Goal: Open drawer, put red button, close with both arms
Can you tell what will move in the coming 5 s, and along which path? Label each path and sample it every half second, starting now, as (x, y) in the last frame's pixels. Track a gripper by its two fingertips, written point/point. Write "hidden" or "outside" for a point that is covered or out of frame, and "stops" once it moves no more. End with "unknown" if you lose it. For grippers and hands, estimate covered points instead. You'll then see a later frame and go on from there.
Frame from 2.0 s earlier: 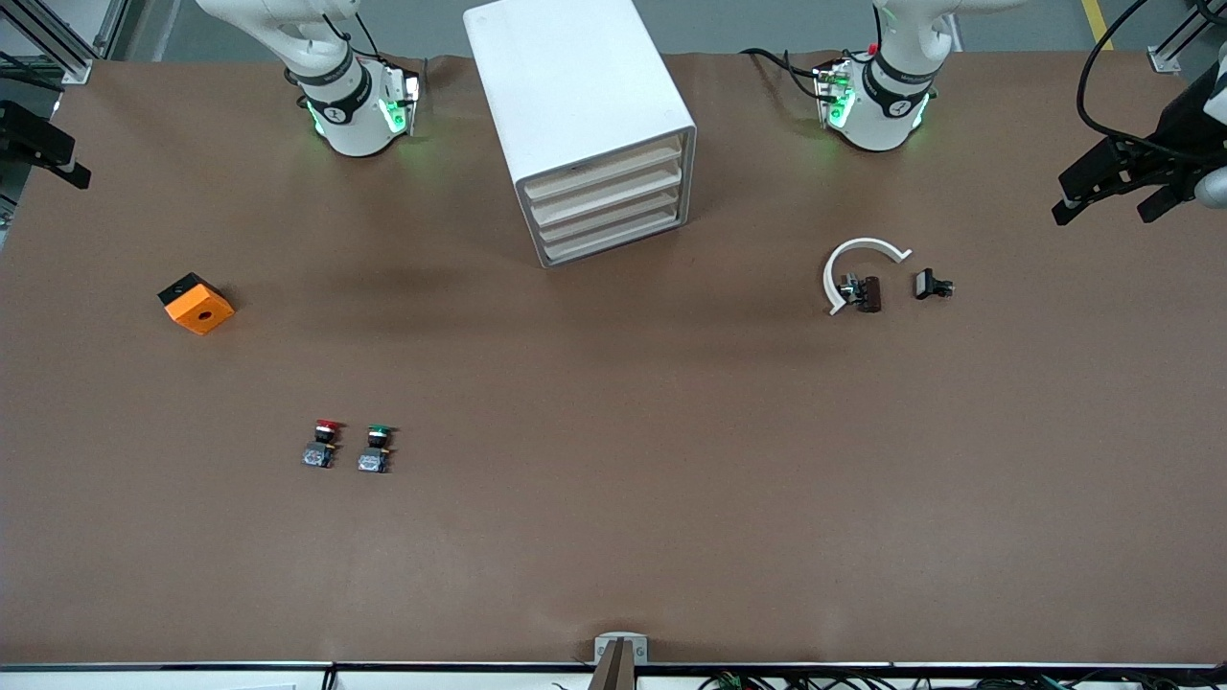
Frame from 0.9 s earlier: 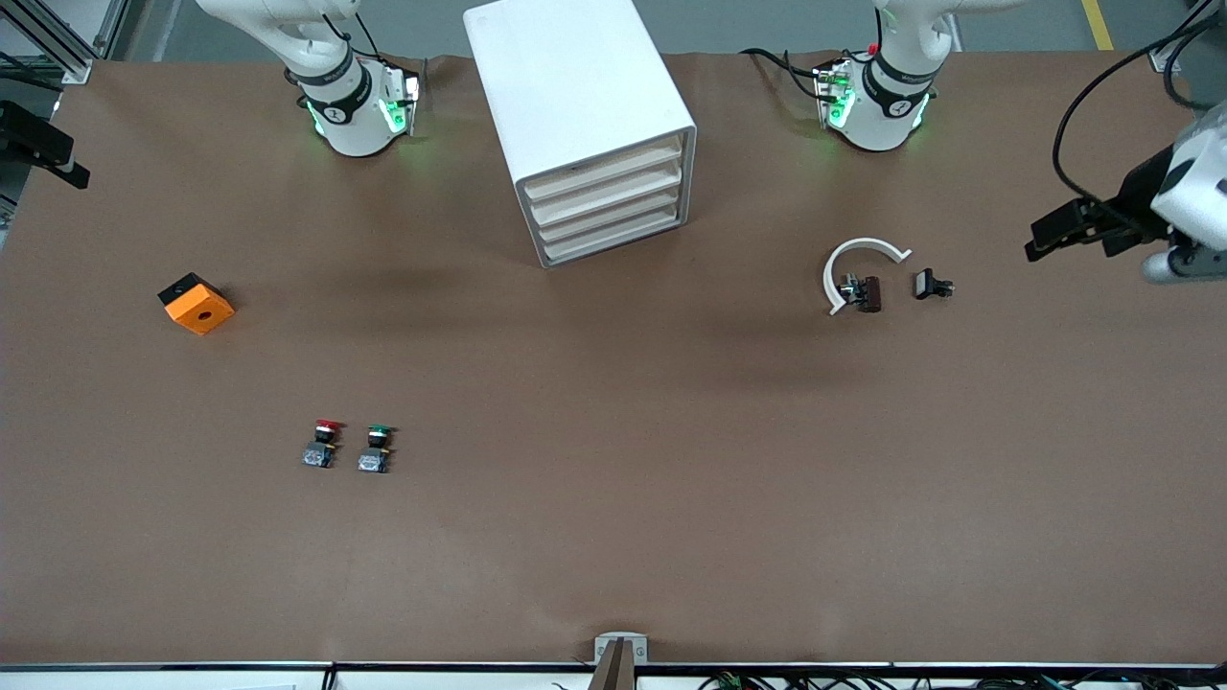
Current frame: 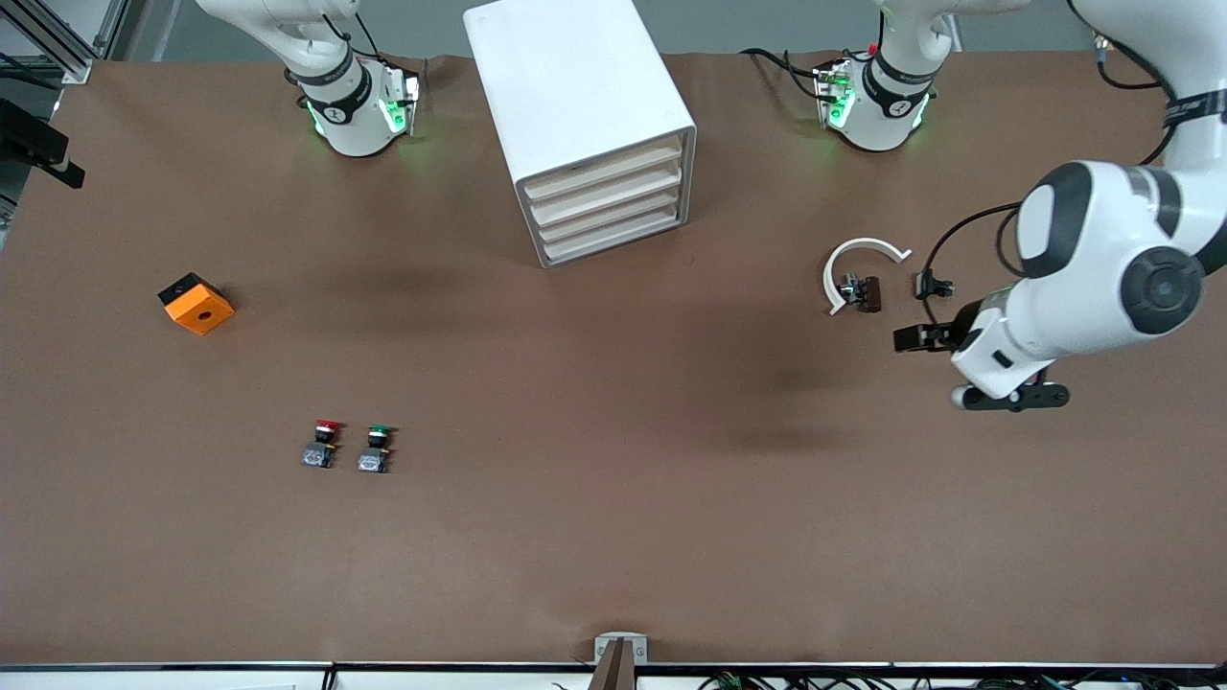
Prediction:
robot's left gripper: (902, 345)/(961, 342) (790, 357)/(846, 345) (736, 369)/(783, 342) (684, 373)/(714, 331) (663, 346)/(678, 296) (660, 293)/(669, 247) (665, 262)/(668, 225) (660, 224)/(663, 198) (654, 211)/(656, 187) (644, 190)/(646, 167) (645, 173)/(646, 169)
robot's right gripper: outside/(79, 181) outside/(79, 182) outside/(80, 183) (0, 191)/(83, 187) (9, 201)/(91, 197) (61, 275)/(134, 272) (56, 302)/(127, 305) (149, 370)/(211, 379) (225, 424)/(279, 432) (259, 448)/(309, 456) (283, 457)/(331, 465)

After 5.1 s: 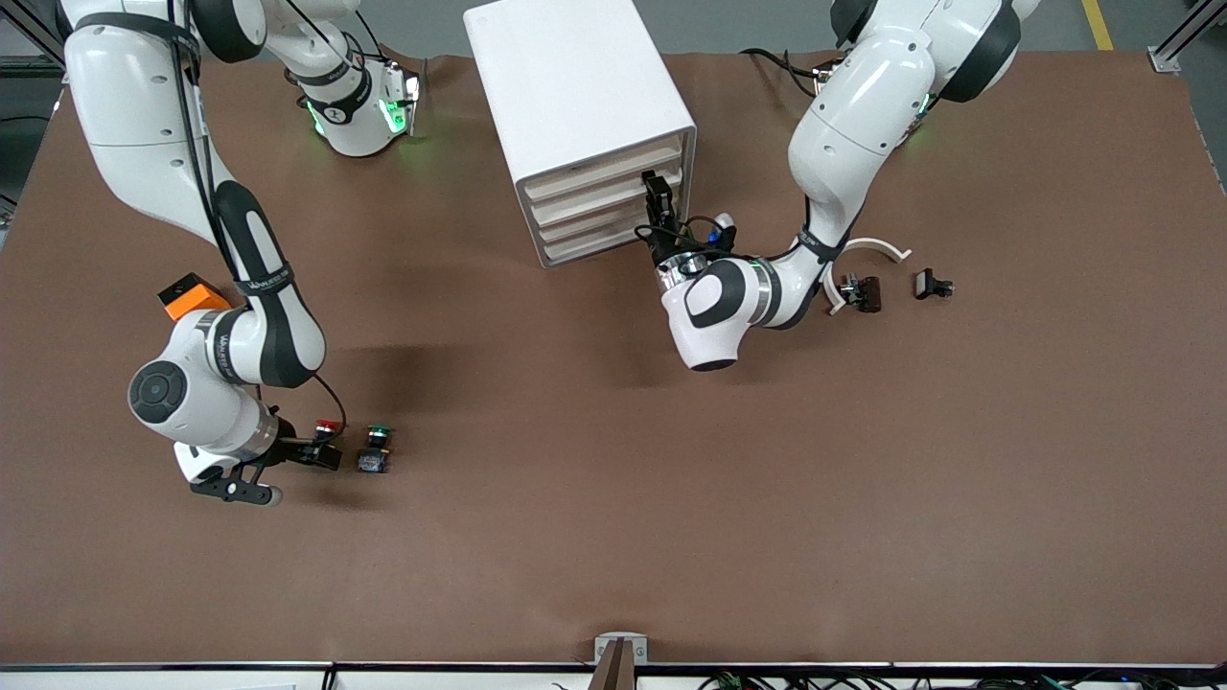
red push button: (322, 445) (322, 445) (322, 445) (338, 434) (399, 381) (496, 294) (578, 246) (600, 239) (618, 234) stops
white cabinet drawer: (587, 140) (591, 151) (602, 179) (612, 206) (617, 219) stops
robot's left gripper: (645, 172)/(646, 169) (649, 177)/(649, 174) (665, 214)/(665, 210) (674, 235)/(674, 230) (680, 251)/(681, 245) (682, 263)/(684, 240) (689, 293)/(700, 253) (735, 324)/(766, 278) (752, 376)/(794, 339) (721, 420)/(766, 390) (699, 426)/(745, 401)
robot's right gripper: (285, 456)/(332, 464) (293, 447)/(339, 455) (309, 450)/(330, 454) (322, 446)/(342, 452) (387, 391)/(407, 403) (478, 295)/(499, 311) (585, 238)/(603, 255) (596, 231)/(613, 246) (602, 231)/(619, 246) (600, 221)/(628, 246) (581, 233)/(626, 264)

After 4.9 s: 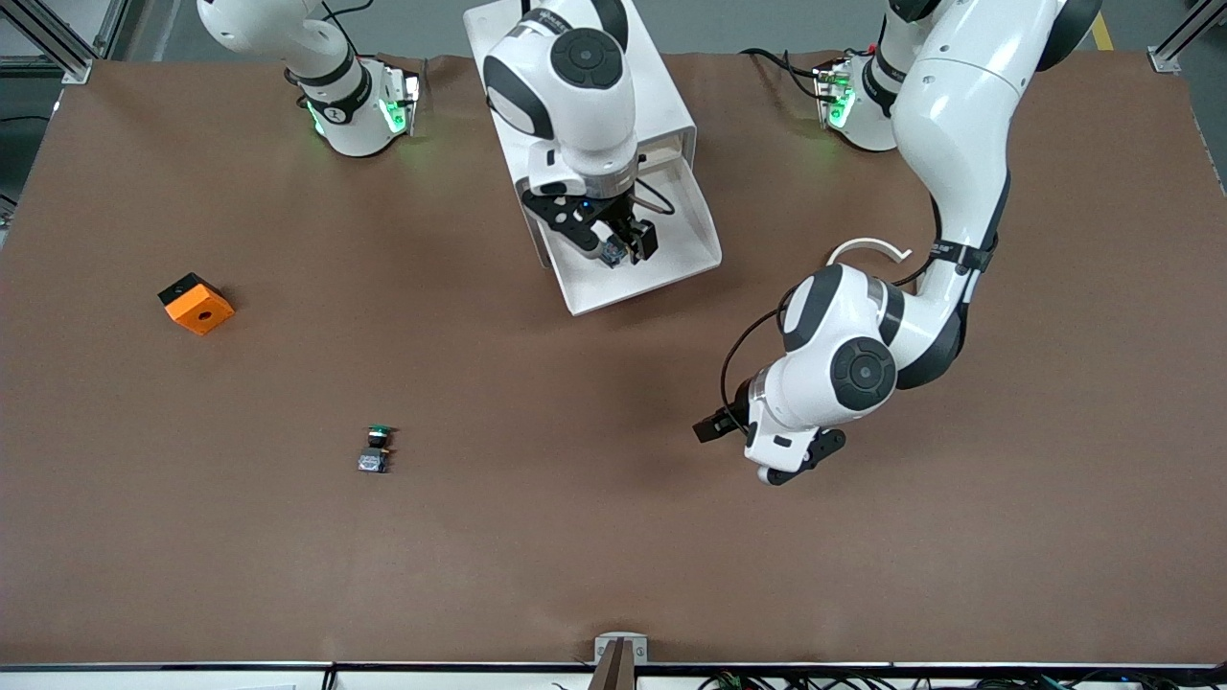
red push button: (619, 243) (619, 243) (619, 243) (618, 241) (609, 218) (600, 197) hidden hidden hidden hidden hidden
white cabinet drawer: (619, 226) (619, 226) (619, 226) (618, 223) (610, 201) (601, 177) (590, 149) (587, 140) stops
robot's left gripper: (703, 427)/(749, 401) (677, 414)/(724, 393) (656, 366)/(707, 350) (631, 318)/(682, 307) (612, 290)/(662, 278) (598, 261)/(645, 245) (583, 242)/(628, 221) (576, 231)/(619, 208) (573, 230)/(615, 206) (609, 303)/(655, 279) (741, 390)/(790, 362)
robot's right gripper: (592, 225)/(635, 257) (478, 270)/(534, 298) (260, 290)/(328, 303) (65, 282)/(135, 282) (60, 279)/(132, 276) (86, 276)/(159, 272) (75, 267)/(149, 263) (28, 231)/(109, 230) (7, 210)/(90, 209) (15, 198)/(95, 193) (10, 186)/(89, 180)

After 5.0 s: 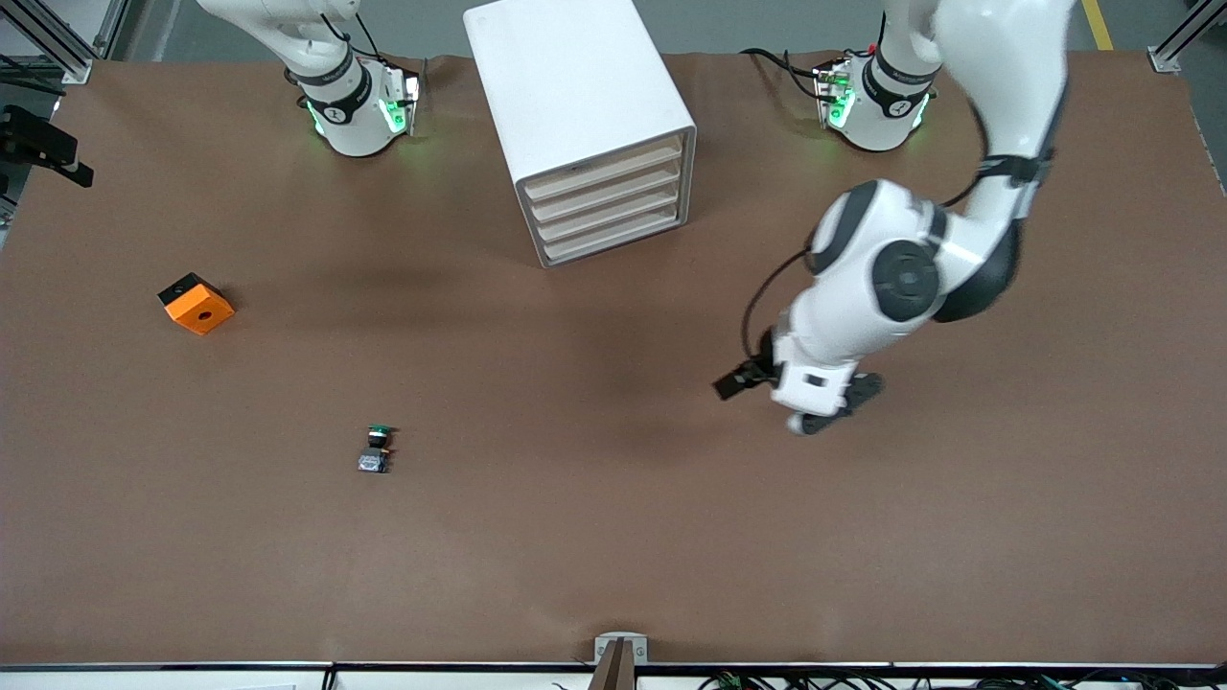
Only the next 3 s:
robot's left gripper: (728, 389)/(776, 361) (896, 344)/(957, 324) (983, 298)/(1050, 290) (998, 261)/(1066, 256) (1011, 254)/(1079, 250) (1077, 229)/(1155, 224) (1068, 235)/(1148, 231)

